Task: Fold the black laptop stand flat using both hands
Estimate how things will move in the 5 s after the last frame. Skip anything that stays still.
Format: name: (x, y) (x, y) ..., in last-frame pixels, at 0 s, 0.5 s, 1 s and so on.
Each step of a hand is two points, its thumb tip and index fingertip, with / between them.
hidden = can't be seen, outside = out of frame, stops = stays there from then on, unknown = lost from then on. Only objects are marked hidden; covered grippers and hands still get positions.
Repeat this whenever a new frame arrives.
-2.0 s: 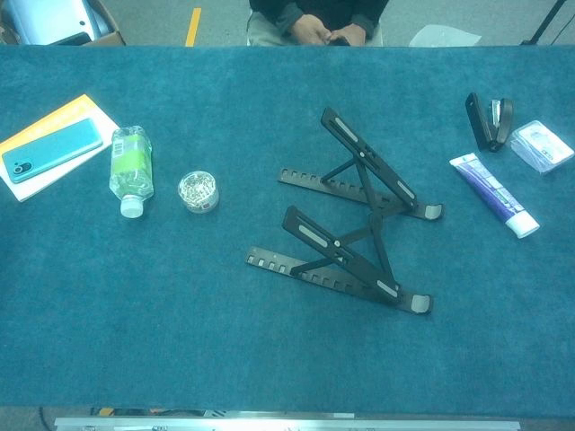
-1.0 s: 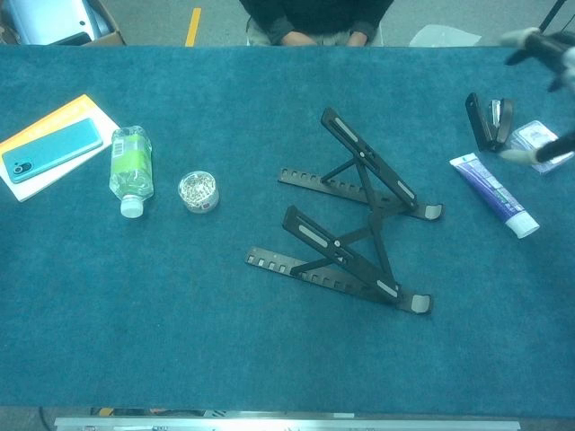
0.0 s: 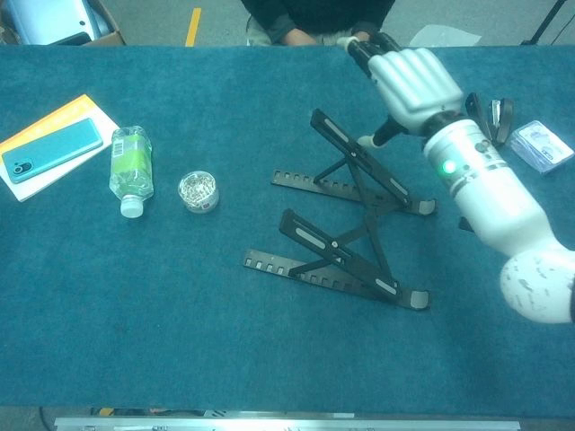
black folding laptop stand: (348, 222) (341, 221) (341, 221) (341, 221) (311, 208) (294, 202) (290, 201) (290, 201) (290, 201) (291, 198) (320, 179)
right robot hand: (358, 141)/(338, 41) (319, 119)/(296, 10) (378, 157)/(351, 49) (354, 180)/(320, 90) (319, 163)/(282, 73) (309, 157)/(274, 66) (281, 180)/(237, 75) (273, 215)/(215, 96) (240, 247)/(168, 138) (239, 232)/(174, 141) (300, 187)/(251, 93)

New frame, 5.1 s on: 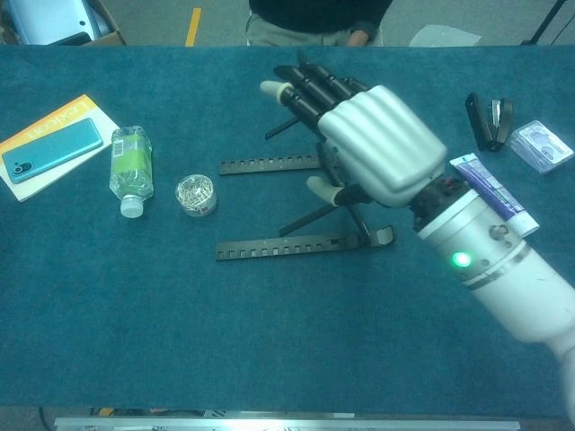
black folding laptop stand: (324, 177) (346, 174) (355, 174) (355, 174) (355, 174) (355, 174) (355, 174) (355, 174) (355, 174) (356, 174) (361, 174)
right robot hand: (308, 181)/(261, 86) (377, 175)/(345, 71) (405, 171)/(381, 63) (409, 165)/(387, 45) (395, 167)/(374, 37) (316, 196)/(296, 79) (258, 204)/(244, 106) (249, 186)/(245, 98) (254, 168)/(253, 84) (264, 163)/(266, 80) (288, 167)/(293, 91)

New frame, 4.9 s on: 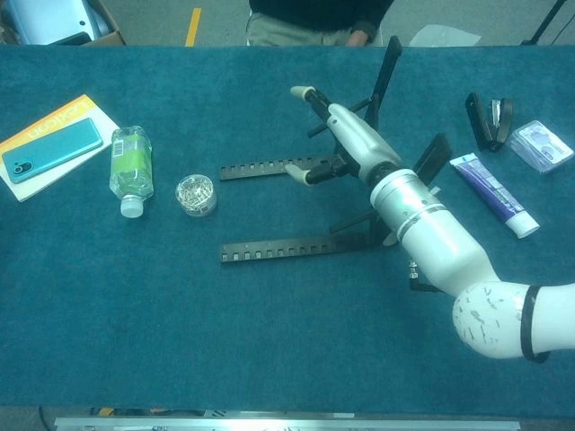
black folding laptop stand: (359, 174) (366, 173) (365, 174) (364, 176) (367, 176) (373, 173) (370, 174) (368, 174) (368, 174) (368, 174) (357, 175)
right robot hand: (286, 166)/(291, 91) (298, 172)/(304, 98) (294, 184)/(298, 112) (295, 184)/(298, 113) (300, 182)/(306, 110) (308, 177)/(317, 106) (280, 183)/(282, 105) (272, 172)/(259, 68) (334, 157)/(320, 29) (388, 170)/(379, 51) (355, 198)/(337, 82)

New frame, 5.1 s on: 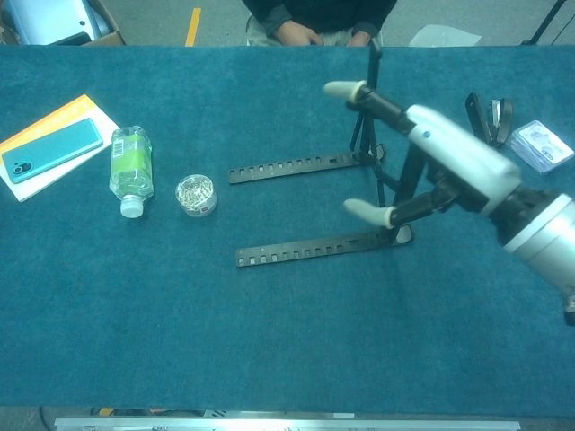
black folding laptop stand: (354, 175) (322, 201) (317, 206) (317, 207) (317, 207) (317, 207) (317, 207) (317, 207) (315, 209) (304, 231) (304, 231)
right robot hand: (345, 204)/(324, 88) (280, 229)/(250, 113) (303, 208)/(275, 96) (317, 178)/(292, 75) (307, 166)/(283, 70) (315, 171)/(295, 83) (345, 185)/(324, 106) (353, 200)/(333, 127) (346, 209)/(329, 140) (333, 231)/(316, 161) (336, 229)/(318, 159)
left robot hand: outside outside outside outside (62, 250)/(98, 164) (137, 278)/(178, 200) (184, 290)/(224, 214) (204, 284)/(242, 208) (195, 281)/(232, 205) (192, 298)/(233, 219) (213, 313)/(255, 237)

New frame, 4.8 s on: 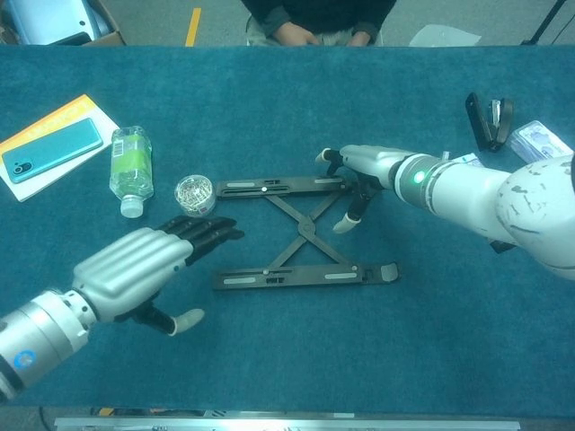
black folding laptop stand: (304, 231) (304, 231) (304, 231) (304, 231) (304, 231) (304, 231) (304, 231) (303, 232) (300, 234) (294, 236) (294, 238)
right robot hand: (334, 231)/(316, 161) (340, 227)/(322, 155) (349, 215)/(332, 144) (344, 210)/(333, 143) (338, 204)/(331, 144) (332, 205)/(325, 148) (328, 208)/(320, 152) (323, 211)/(316, 156) (320, 218)/(312, 162) (317, 226)/(308, 169) (314, 231)/(304, 174)
left robot hand: (203, 313)/(243, 234) (228, 313)/(271, 240) (244, 312)/(290, 243) (257, 305)/(301, 238) (265, 297)/(306, 232) (265, 290)/(304, 225) (261, 291)/(299, 225) (260, 292)/(297, 226) (261, 289)/(296, 223) (261, 283)/(296, 214) (262, 278)/(298, 208)

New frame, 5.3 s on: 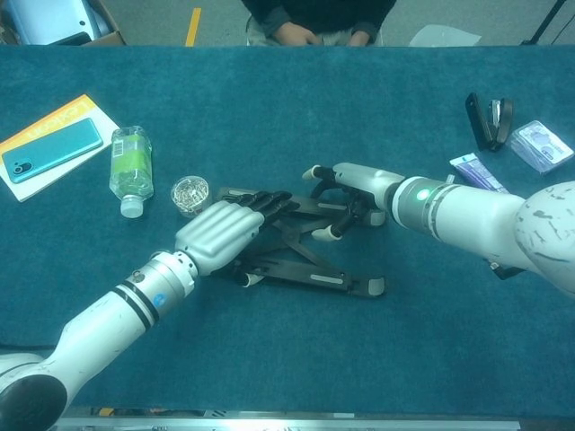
black folding laptop stand: (296, 240) (298, 238) (296, 237) (295, 239) (296, 242) (295, 241) (287, 240) (280, 238) stops
right robot hand: (313, 234)/(303, 177) (312, 232)/(305, 176) (314, 231)/(307, 175) (311, 234)/(306, 179) (306, 240)/(303, 185) (307, 213)/(304, 157) (324, 174)/(322, 116) (337, 164)/(333, 108) (344, 163)/(339, 107) (351, 163)/(344, 106) (358, 163)/(349, 106)
left robot hand: (263, 276)/(299, 206) (266, 271)/(300, 203) (260, 267)/(294, 198) (260, 265)/(294, 195) (267, 266)/(301, 196) (267, 264)/(300, 198) (257, 260)/(294, 198) (237, 248)/(280, 192) (219, 251)/(264, 199) (224, 258)/(270, 206) (234, 261)/(278, 211)

